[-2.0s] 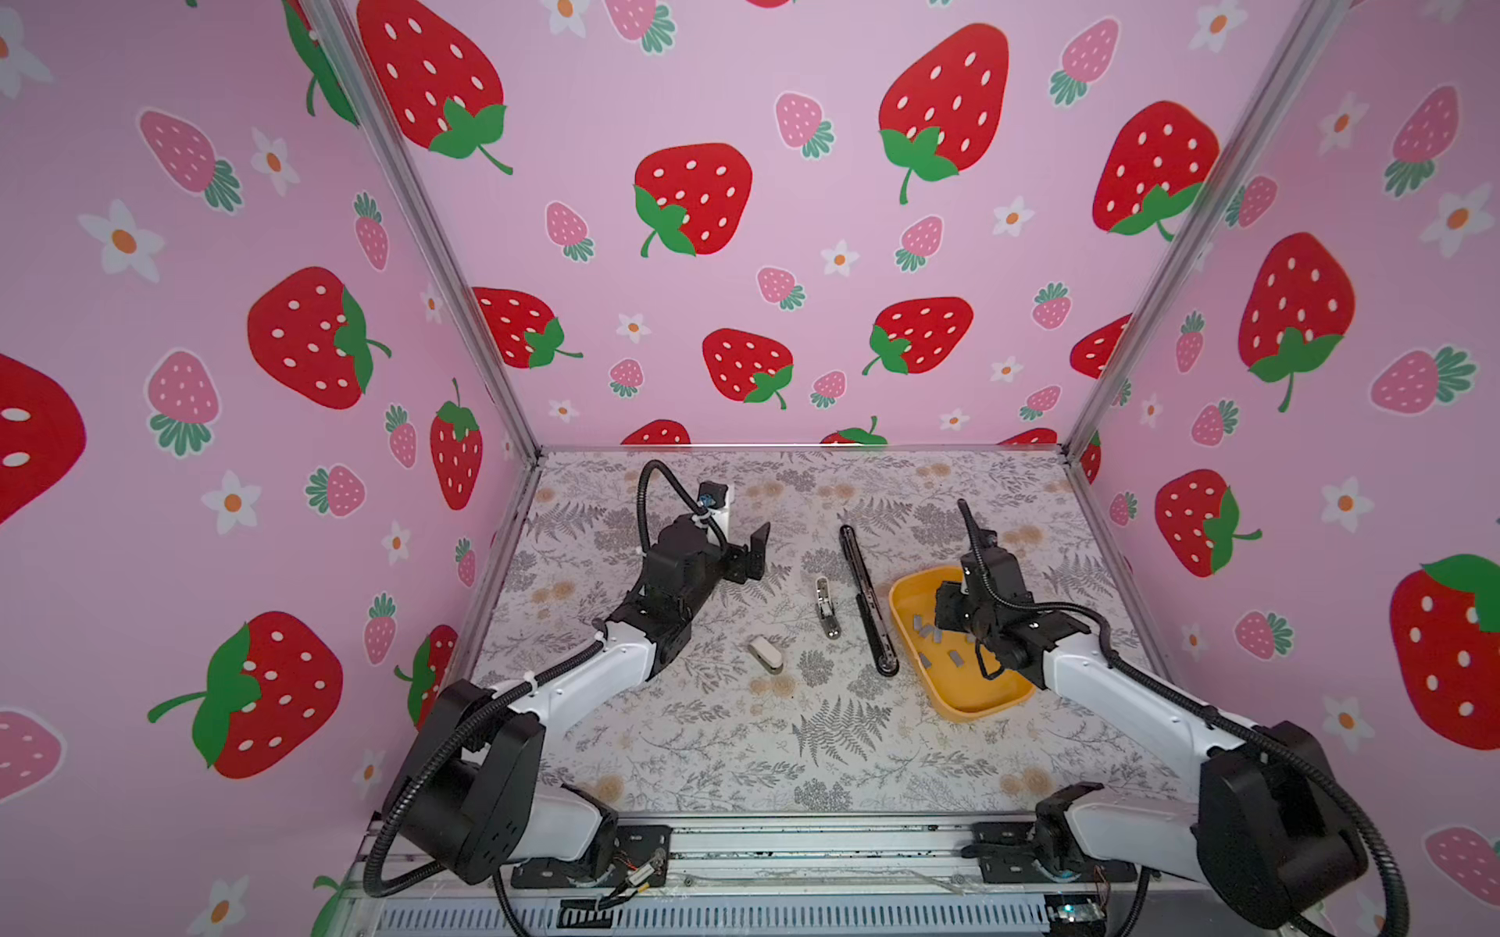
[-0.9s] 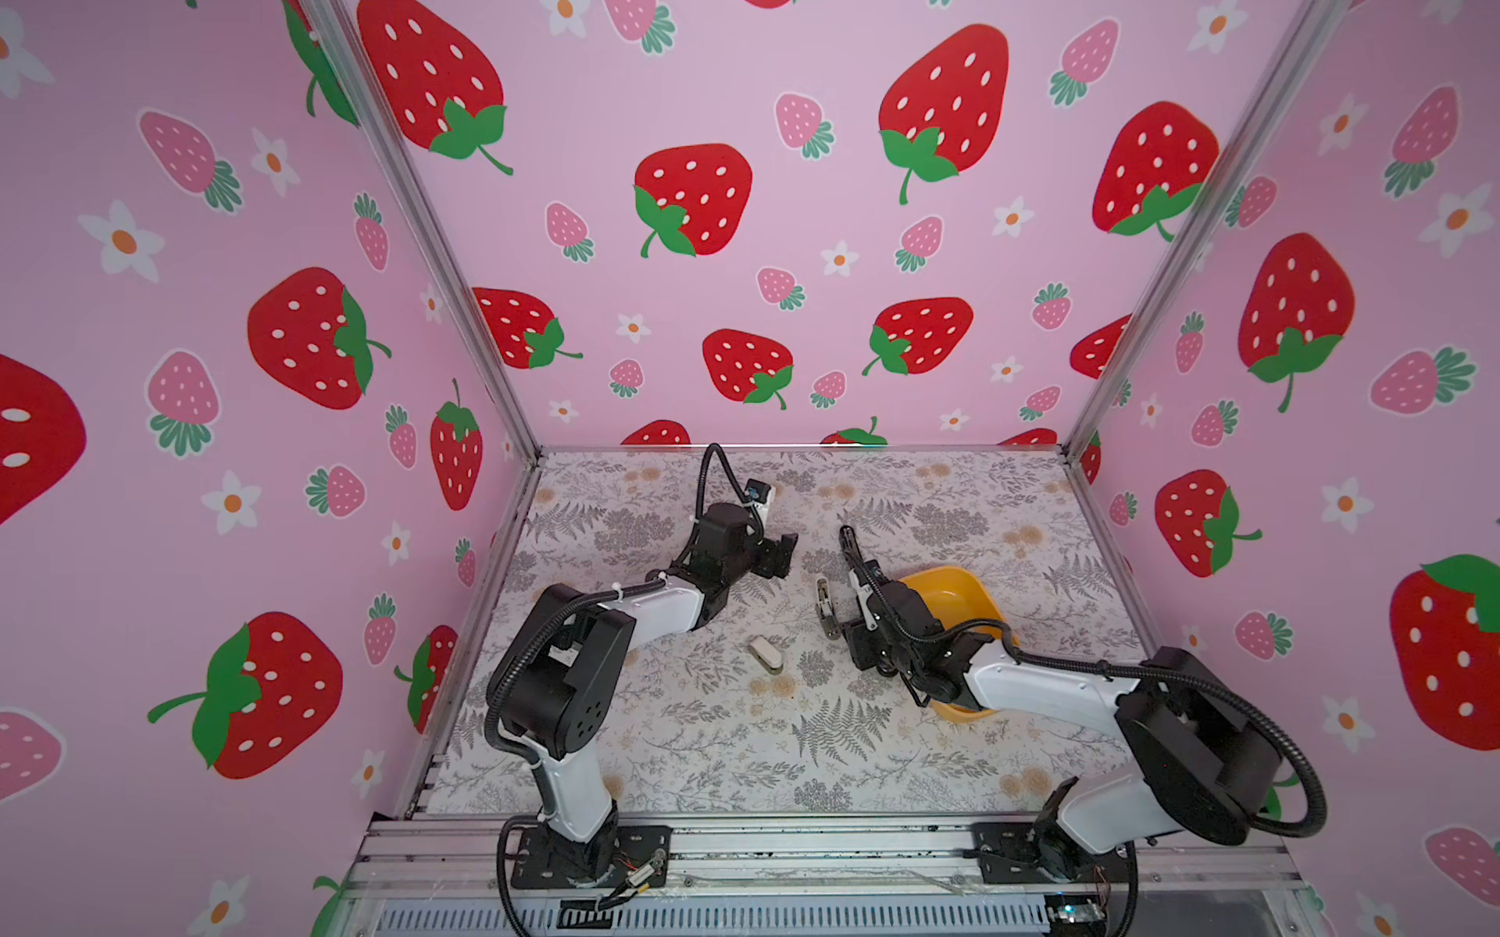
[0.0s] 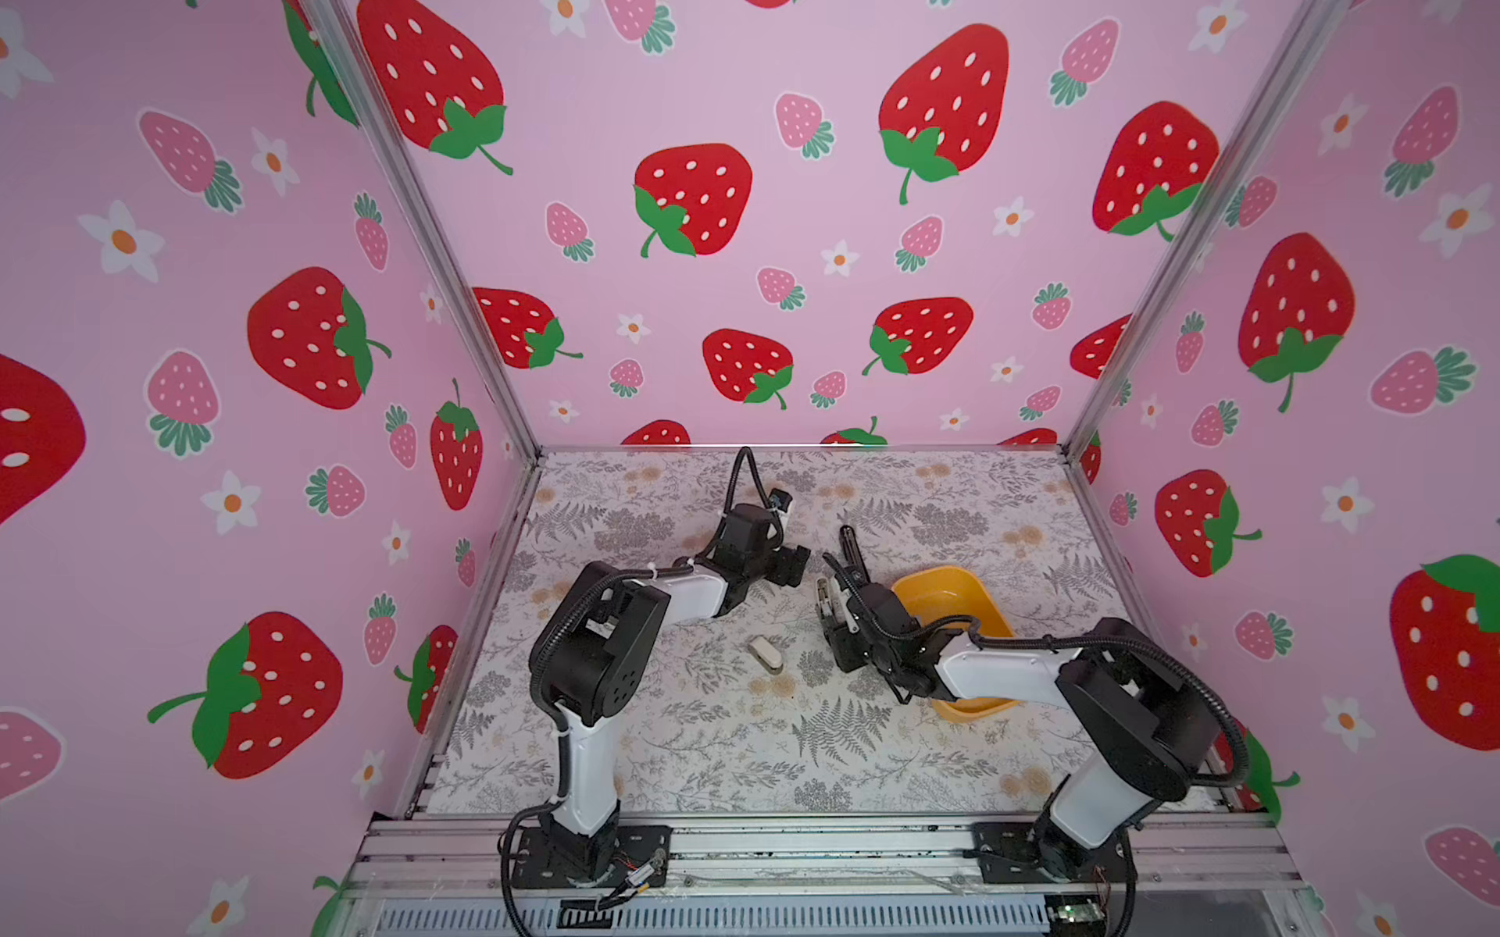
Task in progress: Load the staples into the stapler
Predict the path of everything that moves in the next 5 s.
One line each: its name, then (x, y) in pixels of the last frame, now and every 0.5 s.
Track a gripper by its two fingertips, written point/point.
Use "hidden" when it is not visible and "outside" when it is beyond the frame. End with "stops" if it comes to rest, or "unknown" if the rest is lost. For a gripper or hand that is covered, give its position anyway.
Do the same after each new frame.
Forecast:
robot's right gripper: (824, 634)/(848, 627) (827, 634)/(850, 627) (905, 585)/(926, 586) (935, 621)/(958, 627) (934, 632)/(953, 637) (939, 631)/(952, 635) (936, 629)/(949, 632) (937, 628)/(944, 630) (939, 595)/(946, 596) (906, 599)/(912, 598) (867, 605)/(872, 604)

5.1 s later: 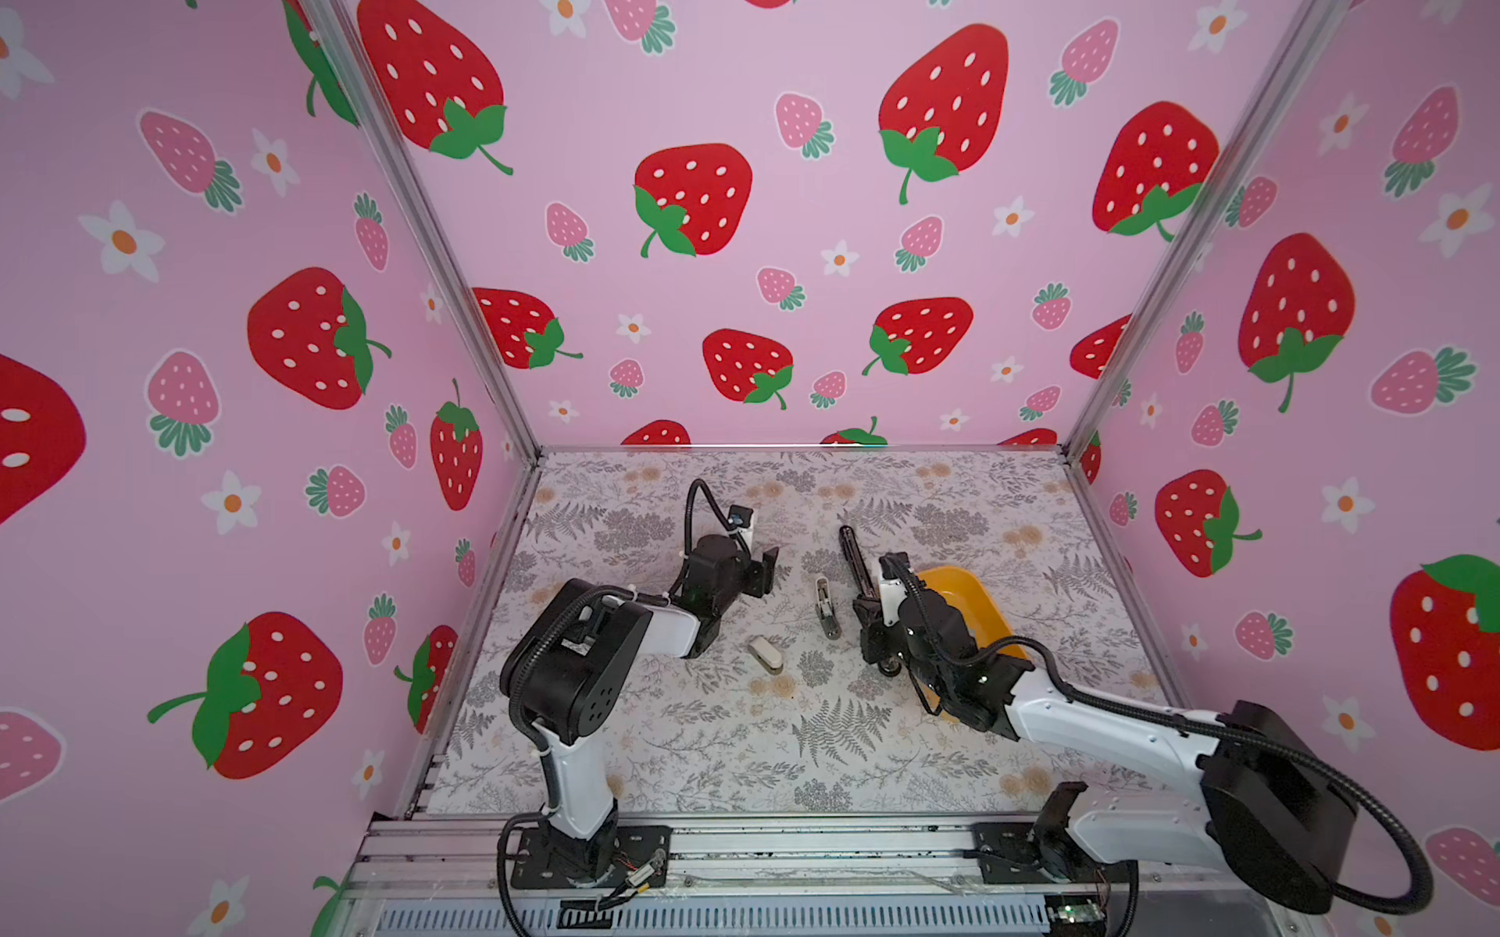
robot's right gripper: (855, 603)/(860, 602) (827, 607)/(832, 606) stops

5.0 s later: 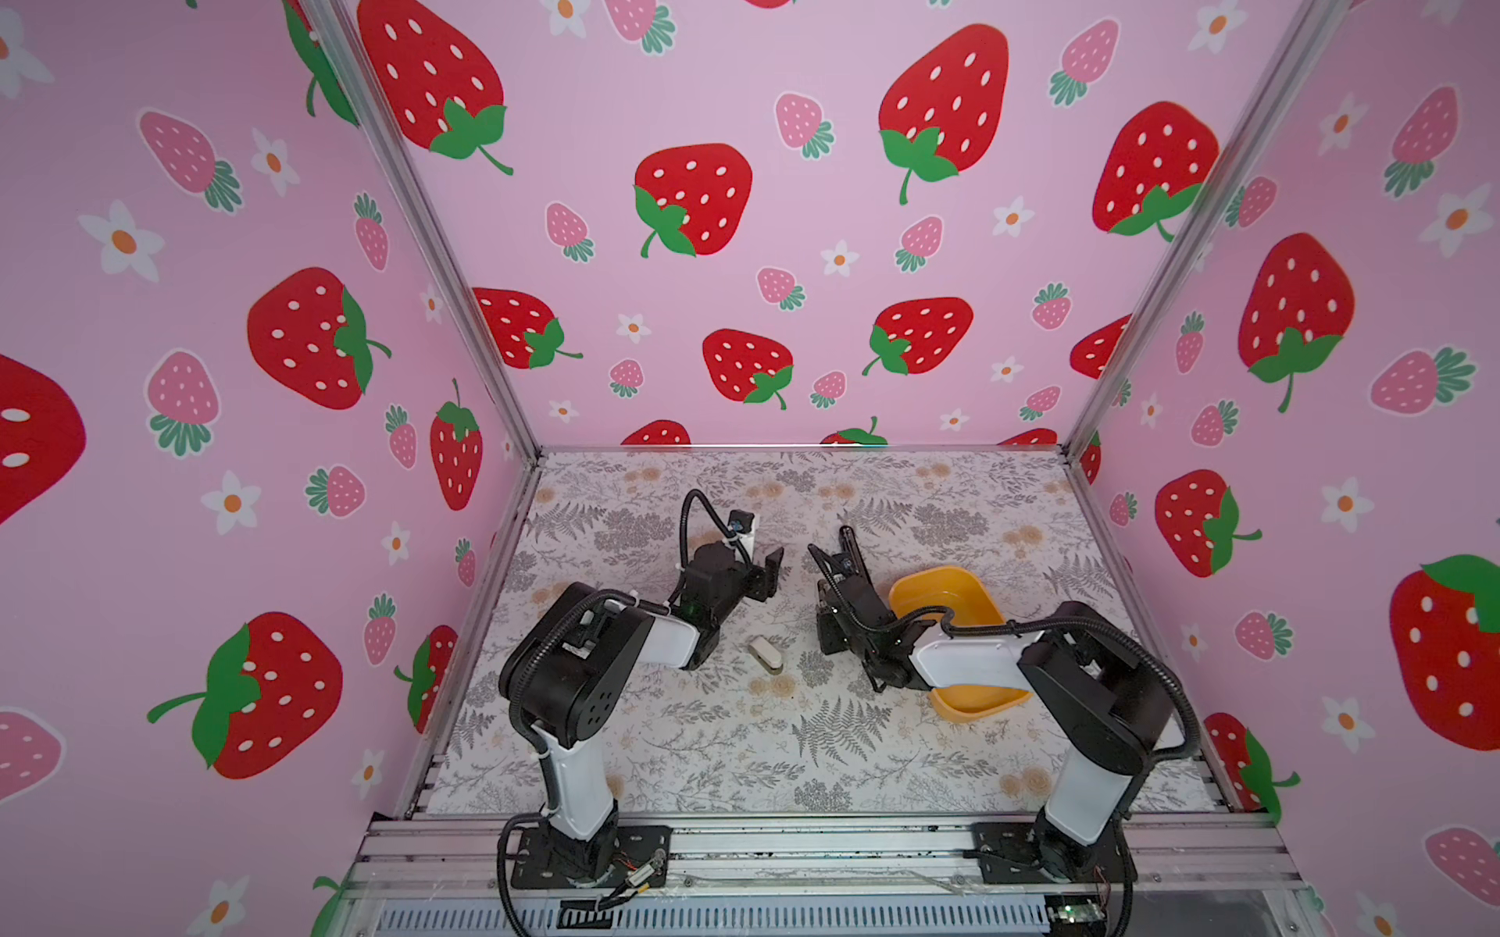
robot's left gripper: (749, 539)/(782, 550) (749, 538)/(782, 550) (748, 540)/(781, 551) (748, 540)/(781, 552) (750, 539)/(784, 551) (768, 547)/(802, 560) (774, 570)/(806, 585) (788, 585)/(817, 605) stops

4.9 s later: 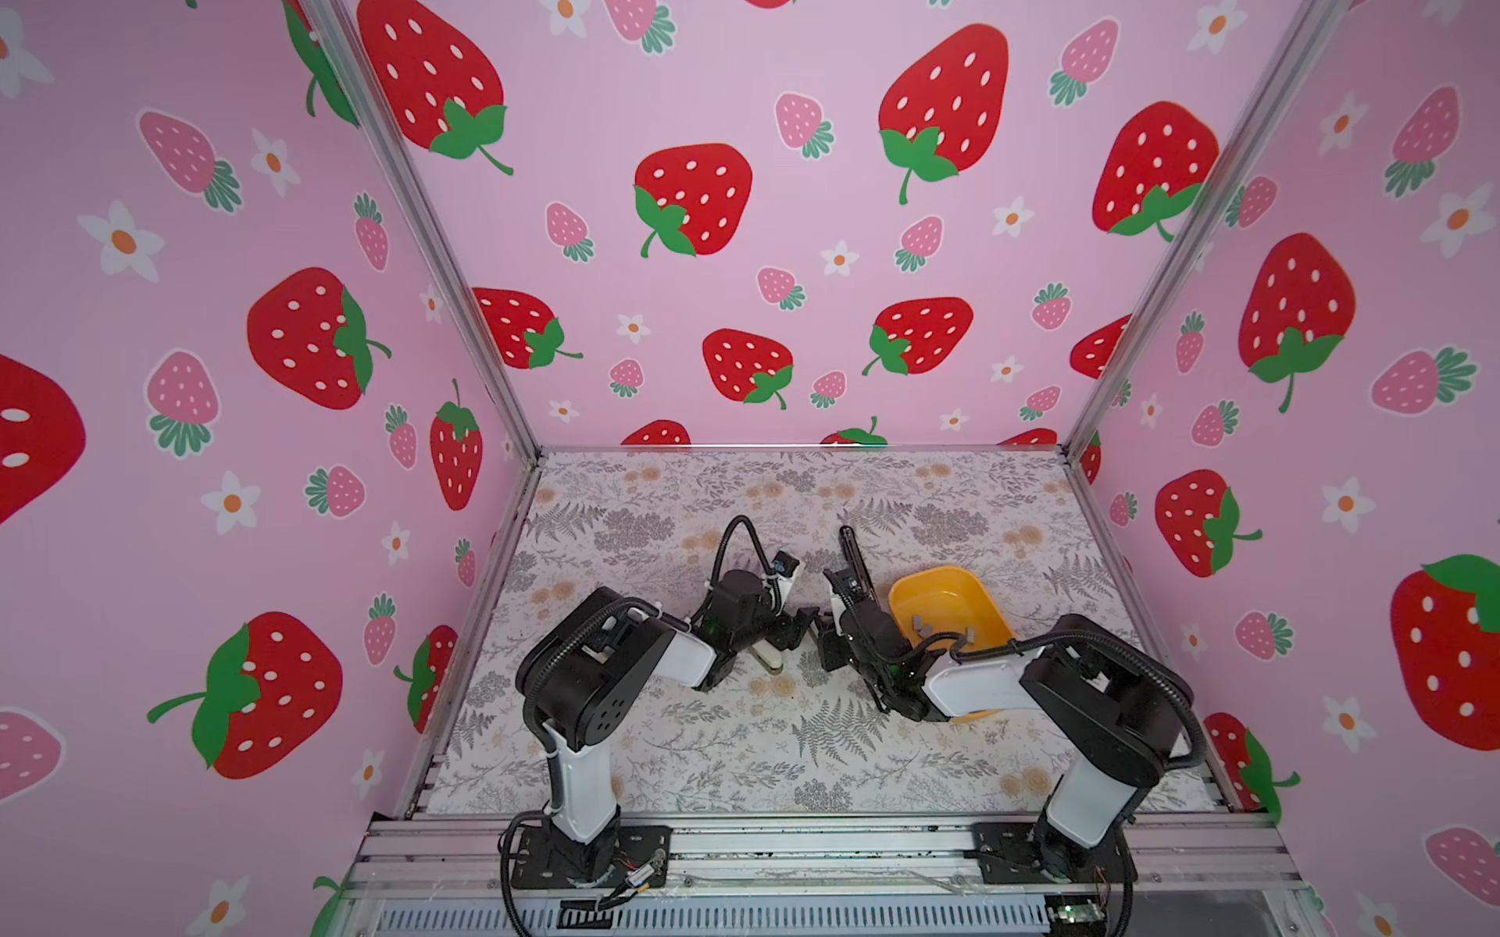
robot's left gripper: (789, 589)/(818, 611) (792, 591)/(821, 614) (790, 577)/(820, 600) (746, 534)/(784, 548) (694, 541)/(731, 546) (697, 544)/(734, 550) (721, 544)/(757, 555) (749, 531)/(783, 538) (785, 535)/(816, 536) (799, 549)/(831, 543) (807, 551)/(838, 543)
robot's right gripper: (814, 622)/(822, 620) (818, 627)/(826, 625) (820, 626)/(837, 621) (837, 626)/(862, 622) (852, 644)/(880, 640) (872, 663)/(907, 660) (876, 669)/(919, 665) (875, 650)/(894, 647) (870, 645)/(878, 644) (856, 643)/(863, 643) (852, 642)/(859, 642)

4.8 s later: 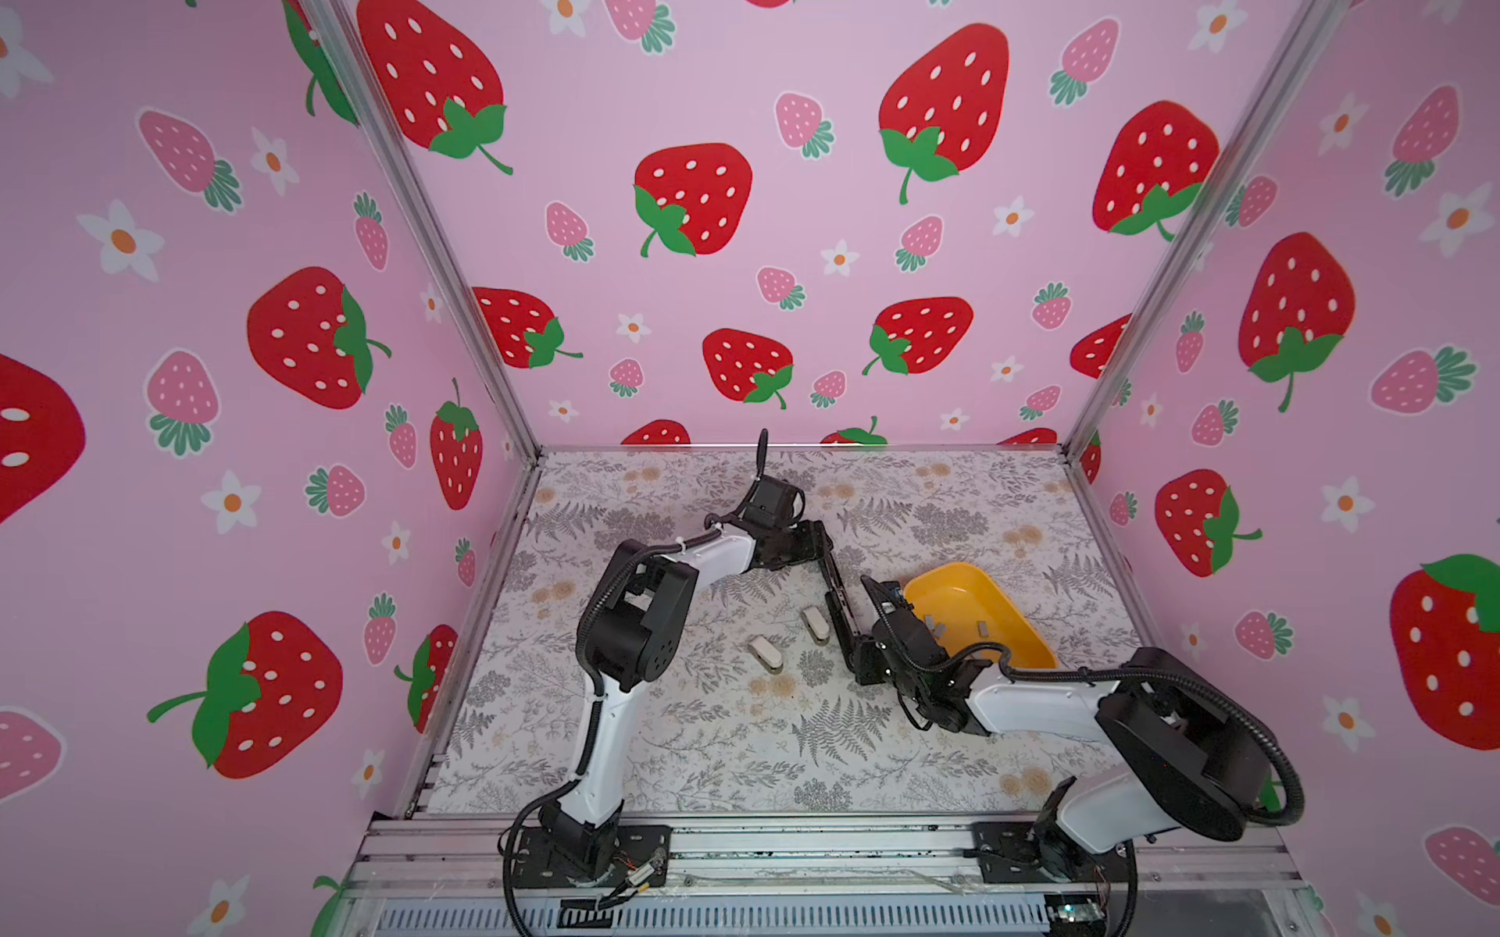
large black stapler: (844, 600) (848, 605) (852, 611) (855, 617) (859, 628) (863, 638) stops
robot's left gripper: (801, 552)/(833, 544) (820, 544)/(846, 535) (828, 532)/(845, 530) (852, 540)/(864, 547) (854, 571)/(866, 585) (864, 582)/(876, 606) (869, 587)/(880, 616) (870, 591)/(880, 626) (859, 574)/(875, 606) (846, 568)/(868, 593) (843, 588)/(865, 612)
robot's right gripper: (853, 642)/(860, 642) (852, 640)/(859, 640) (855, 643)/(863, 642) (864, 651)/(872, 649) (866, 654)/(873, 652) (868, 655)/(875, 653) (868, 653)/(875, 651) (868, 652)/(875, 650) (865, 648)/(888, 642) (869, 632)/(888, 627) (862, 637)/(877, 633)

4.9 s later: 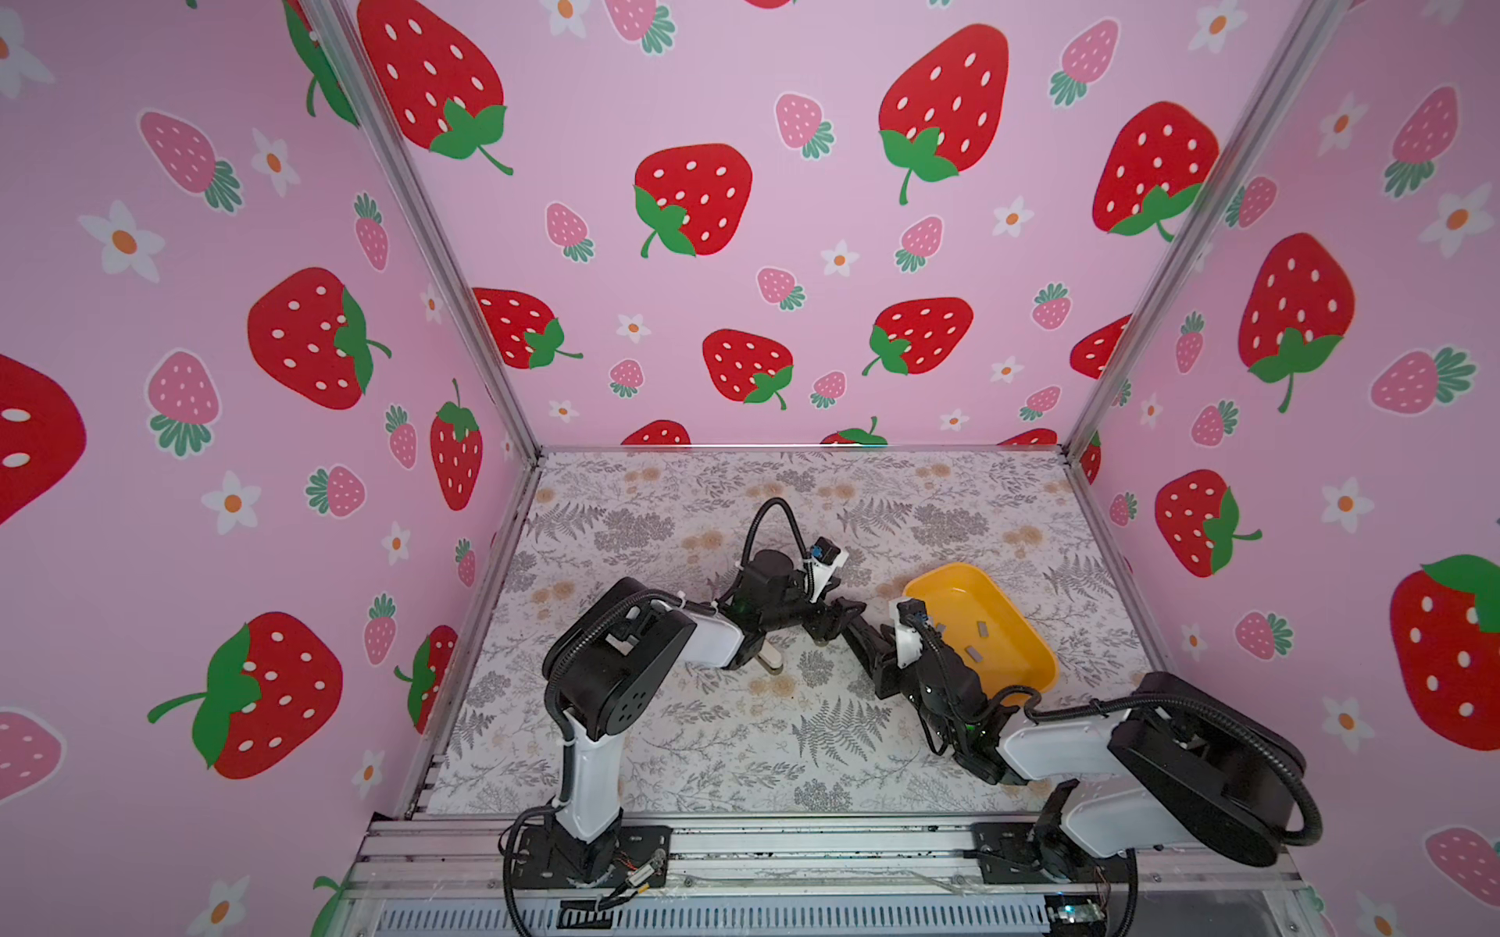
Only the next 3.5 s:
robot's left gripper: (842, 582)/(864, 606) (844, 589)/(866, 613) (846, 592)/(867, 616) (846, 591)/(867, 615) (833, 530)/(862, 552) (700, 523)/(744, 532) (573, 617)/(617, 610) (602, 578)/(644, 577)
robot's right gripper: (862, 635)/(878, 631) (864, 640)/(875, 637) (864, 641)/(874, 640) (861, 646)/(872, 644) (863, 602)/(904, 604) (952, 549)/(1014, 565) (1005, 595)/(1068, 609) (1002, 578)/(1062, 590)

